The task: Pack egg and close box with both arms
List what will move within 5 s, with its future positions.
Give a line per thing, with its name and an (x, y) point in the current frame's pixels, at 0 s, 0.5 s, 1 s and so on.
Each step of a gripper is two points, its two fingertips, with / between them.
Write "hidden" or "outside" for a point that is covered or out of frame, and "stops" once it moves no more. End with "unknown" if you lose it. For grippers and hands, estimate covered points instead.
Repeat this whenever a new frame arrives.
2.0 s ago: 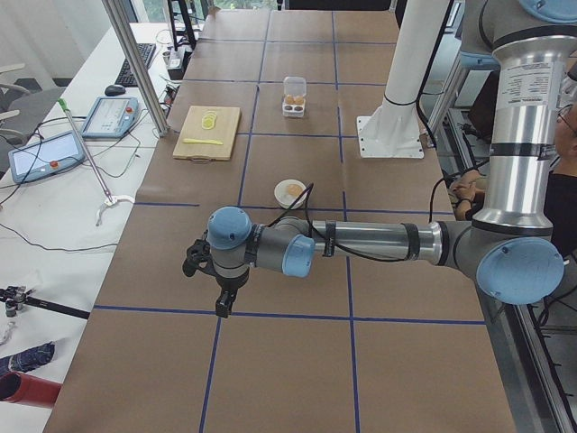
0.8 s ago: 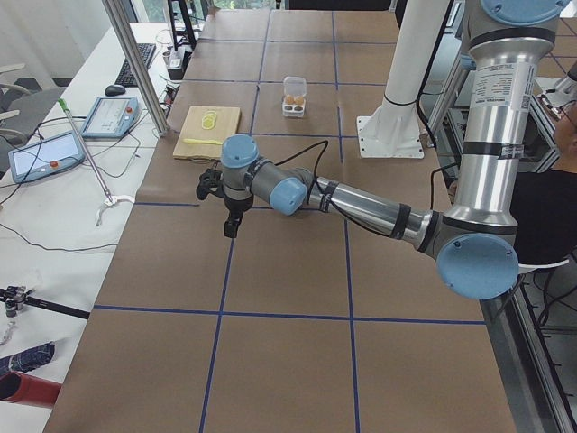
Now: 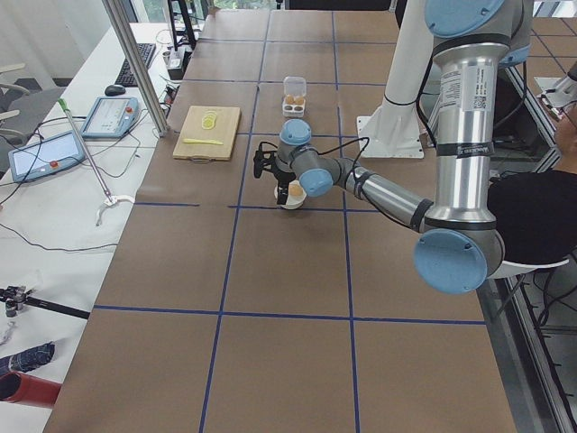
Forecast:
robot's left gripper: (279, 203)/(281, 182) (287, 200)/(288, 182) (288, 200)/(289, 184) (291, 201)/(293, 185) (292, 200)/(294, 185) (292, 202)/(293, 188) (292, 203)/(293, 190) (292, 202)/(293, 192) (289, 194)/(290, 185) (277, 166)/(279, 156) (278, 124)/(280, 114)

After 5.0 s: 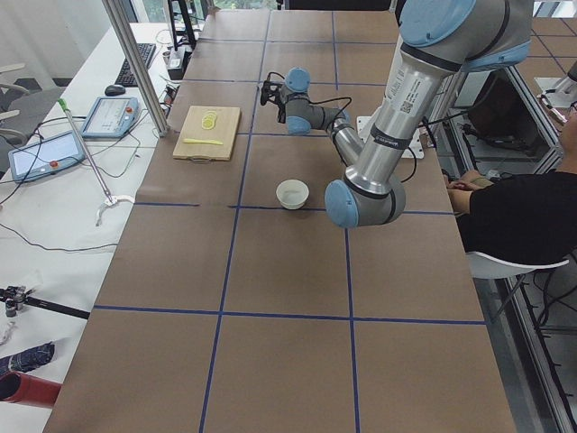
robot's left gripper: (280, 121)/(282, 111) (290, 102)/(293, 93) (289, 104)/(292, 95) (289, 103)/(292, 93) (284, 107)/(288, 88) (277, 112)/(281, 94) (265, 114)/(270, 97) (242, 121)/(248, 104) (237, 134)/(246, 117) (235, 148)/(245, 131) (221, 171)/(234, 154)
robot's right gripper: (282, 11)/(284, 5) (282, 10)/(284, 5) (282, 10)/(284, 5) (282, 11)/(284, 5) (282, 11)/(284, 6) (280, 21)/(283, 16) (286, 49)/(288, 46) (298, 74)/(298, 74) (302, 93)/(302, 93) (300, 105)/(300, 105) (289, 96)/(290, 92)

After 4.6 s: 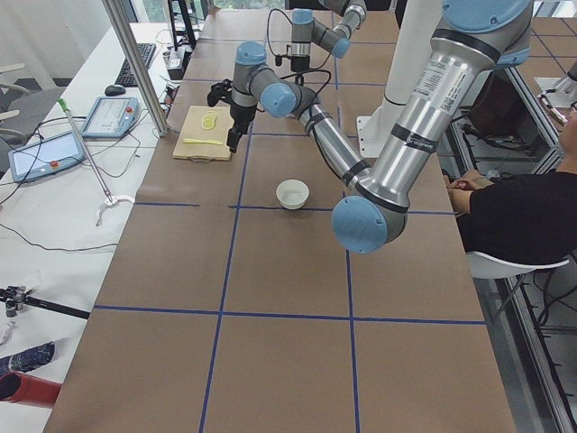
robot's left gripper: (233, 153)/(243, 136) (216, 179)/(231, 162) (189, 225)/(208, 204) (202, 275)/(220, 249) (226, 305)/(240, 276) (235, 315)/(249, 285) (235, 315)/(249, 285) (235, 314)/(248, 284) (234, 309)/(244, 279) (231, 307)/(241, 276) (230, 306)/(240, 276)
robot's right gripper: (299, 105)/(299, 105) (285, 87)/(286, 81) (276, 49)/(275, 39) (277, 15)/(274, 8) (281, 6)/outside (287, 8)/(287, 2) (285, 6)/outside stops

